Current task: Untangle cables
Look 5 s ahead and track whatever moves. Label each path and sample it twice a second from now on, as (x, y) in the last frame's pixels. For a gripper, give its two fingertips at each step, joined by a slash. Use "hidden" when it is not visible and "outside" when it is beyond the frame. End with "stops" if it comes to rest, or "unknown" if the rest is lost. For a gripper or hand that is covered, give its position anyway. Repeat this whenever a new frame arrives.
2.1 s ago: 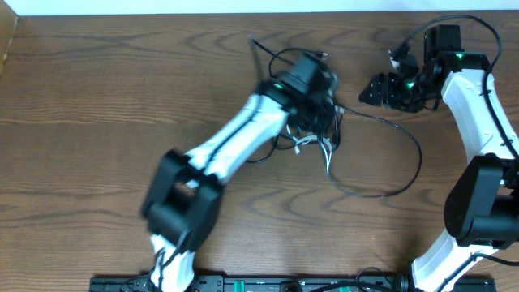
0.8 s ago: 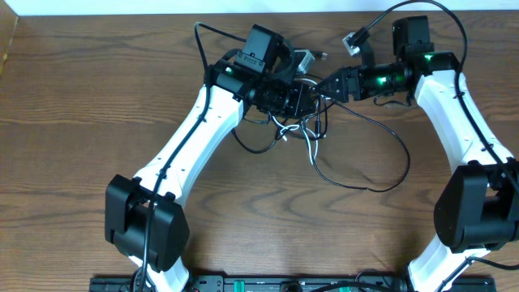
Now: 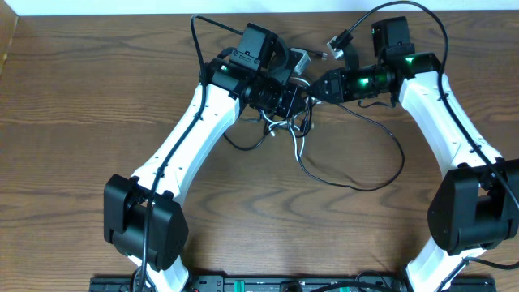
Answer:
white cable: (292, 120) (293, 120) (293, 120) (293, 120) (292, 120) (292, 120) (292, 119) (292, 119) (296, 116) (302, 112) (308, 109)
robot's left gripper: (303, 105)/(304, 105) (301, 105)/(302, 106) (300, 105)/(301, 106) (300, 105)/(301, 106) (300, 105)/(301, 106) (300, 106)/(301, 106) (300, 106)/(301, 106) (300, 106)/(301, 106) (300, 106)/(301, 106) (297, 107)/(298, 107) (284, 96)/(285, 96)
robot's right gripper: (308, 92)/(312, 91) (312, 92)/(312, 92) (306, 99)/(312, 99) (310, 104)/(316, 104) (310, 107)/(319, 106) (311, 108)/(320, 107) (304, 107)/(313, 105) (309, 111)/(309, 111) (339, 106)/(339, 106) (383, 109)/(383, 109) (406, 116)/(406, 116)

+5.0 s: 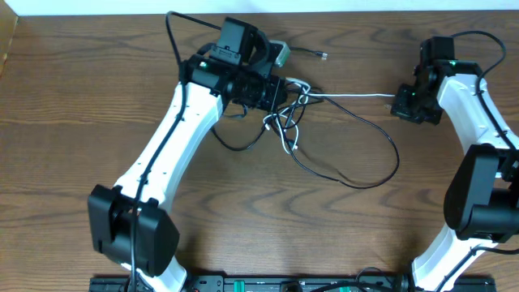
white cable: (308, 109) (300, 111) (292, 112) (286, 114) (285, 114) (287, 113) (310, 115) (331, 112) (347, 105) (336, 121) (318, 142)
long black cable: (323, 122) (319, 122) (315, 122) (312, 122) (312, 122) (312, 122) (314, 115) (307, 110) (294, 108) (287, 107) (280, 108)
short black cable: (263, 122) (259, 120) (255, 119) (253, 120) (252, 123) (251, 123) (270, 117) (271, 114) (259, 114) (240, 114) (221, 114)
robot's left gripper: (284, 96)/(285, 96) (272, 92)/(274, 92) (273, 94)/(274, 94) (276, 95)/(277, 95) (278, 98)/(279, 98) (280, 99)/(282, 100) (271, 93)/(273, 93) (240, 80)/(241, 79) (223, 76)/(224, 75) (213, 76)/(214, 76) (205, 78)/(206, 77)
robot's right gripper: (406, 116)/(406, 116) (426, 123)/(428, 124) (368, 95)/(389, 98) (307, 83)/(323, 73) (290, 80)/(306, 71) (291, 69)/(308, 64) (338, 90)/(352, 90) (404, 98)/(419, 103) (448, 111)/(463, 117) (459, 115)/(459, 115) (412, 99)/(424, 102)

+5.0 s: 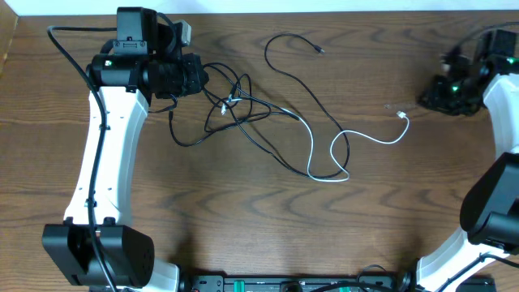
white cable: (318, 142) (318, 142) (318, 142) (318, 142) (317, 140) (315, 133) (333, 100) (391, 36) (441, 46) (483, 43) (515, 61)
long black cable: (280, 108) (280, 108) (280, 108) (280, 108) (280, 108) (280, 108) (287, 125) (287, 130) stops
short black cable: (221, 114) (221, 114) (221, 114) (221, 114) (221, 114) (221, 114) (233, 123) (237, 130) stops
robot's left gripper: (205, 78)/(206, 77) (205, 78)/(206, 78) (205, 79)/(206, 78) (205, 79)/(206, 78) (205, 79)/(206, 79) (203, 80)/(208, 79) (188, 85)/(222, 77) stops
robot's right gripper: (412, 99)/(424, 102) (356, 119)/(373, 117) (328, 163)/(343, 152) (321, 186)/(333, 172) (320, 195)/(325, 189) (318, 151)/(318, 151) (387, 52)/(387, 52) outside outside outside outside

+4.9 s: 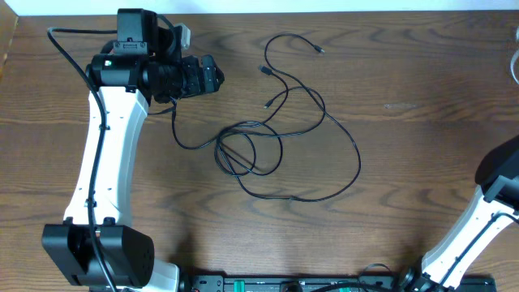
robot's left gripper: (188, 85)/(222, 78) (188, 85)/(222, 78) (188, 85)/(222, 78) (188, 85)/(222, 78) (200, 108)/(233, 105) (206, 138)/(231, 136) (210, 142)/(230, 140) (209, 144)/(225, 143) (219, 146)/(233, 145) (215, 143)/(229, 143) (216, 147)/(228, 146)
robot's right gripper: outside outside (430, 31)/(464, 43) (349, 70)/(381, 69) (343, 74)/(378, 71) (344, 74)/(380, 71) (344, 77)/(380, 74) (343, 83)/(378, 80) stops

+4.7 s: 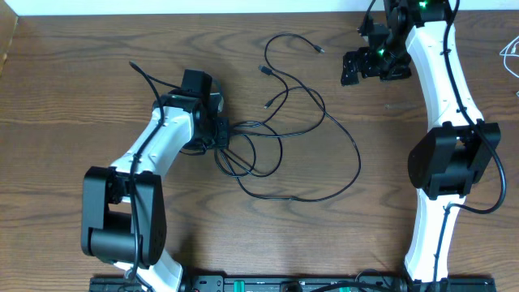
long black cable: (287, 130) (286, 125) (285, 120) (278, 112) (267, 107) (257, 102) (248, 97) (247, 97) (247, 97) (247, 97) (242, 98)
short black cable: (237, 130) (238, 127) (239, 124) (239, 119) (236, 120) (233, 121) (231, 123) (223, 115) (225, 115) (225, 115) (241, 88)
robot's left gripper: (214, 143)/(228, 142) (220, 146)/(224, 146) (220, 137)/(222, 137) (209, 94)/(211, 94) (205, 81)/(207, 81) (201, 60)/(202, 60) (193, 52)/(195, 52) stops
robot's right gripper: (343, 82)/(378, 80) (343, 82)/(378, 80) (343, 82)/(378, 79) (343, 82)/(378, 79) (340, 83)/(375, 79) (339, 82)/(374, 79) (323, 78)/(350, 75) (293, 79)/(316, 67) (267, 95)/(285, 71) (242, 108)/(253, 81) (253, 83)/(253, 83)

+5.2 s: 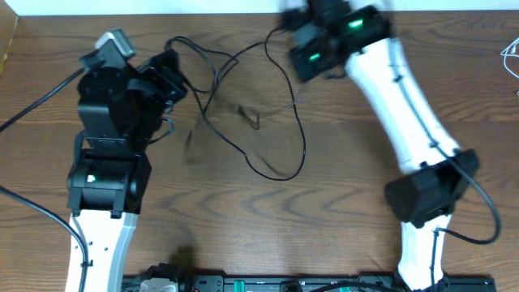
long black cable: (240, 99) (219, 97) (219, 102) (223, 103) (229, 106) (234, 106) (238, 107) (242, 108) (246, 108) stops
short black cable: (247, 77) (318, 57) (342, 71) (353, 70) (374, 73) (398, 74) (422, 75) (457, 102) (491, 130) hidden hidden
robot's left gripper: (170, 54)/(172, 53) (118, 69)/(119, 68) (115, 78)/(116, 77) (121, 81)/(122, 80) (144, 88)/(145, 87) (158, 89)/(159, 88) (161, 89)/(162, 88) (189, 90)/(191, 89) stops
robot's right gripper: (303, 64)/(303, 64) (418, 52)/(418, 52) (436, 50)/(436, 50) (477, 53)/(477, 53) (451, 37)/(451, 37) outside outside outside outside outside outside

